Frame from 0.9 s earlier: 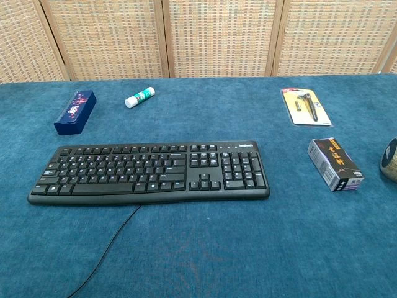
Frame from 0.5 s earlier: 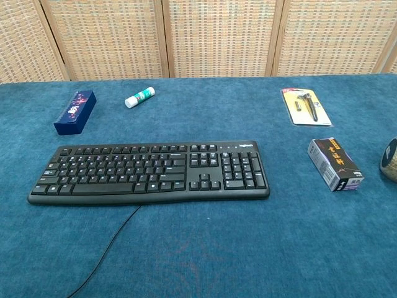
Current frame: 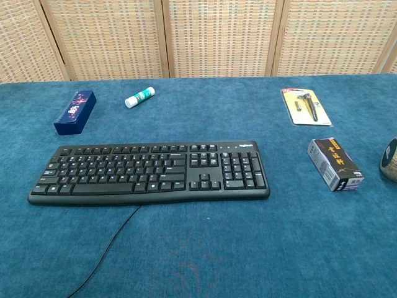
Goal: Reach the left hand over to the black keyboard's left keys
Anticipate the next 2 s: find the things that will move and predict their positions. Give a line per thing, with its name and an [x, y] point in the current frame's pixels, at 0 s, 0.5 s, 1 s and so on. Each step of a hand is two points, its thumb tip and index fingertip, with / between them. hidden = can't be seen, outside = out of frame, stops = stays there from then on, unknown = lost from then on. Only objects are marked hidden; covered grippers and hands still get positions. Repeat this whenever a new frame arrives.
left hand: outside [4, 170]/[45, 155] [34, 175]/[70, 162] [42, 177]/[76, 164] [45, 179]/[79, 165]

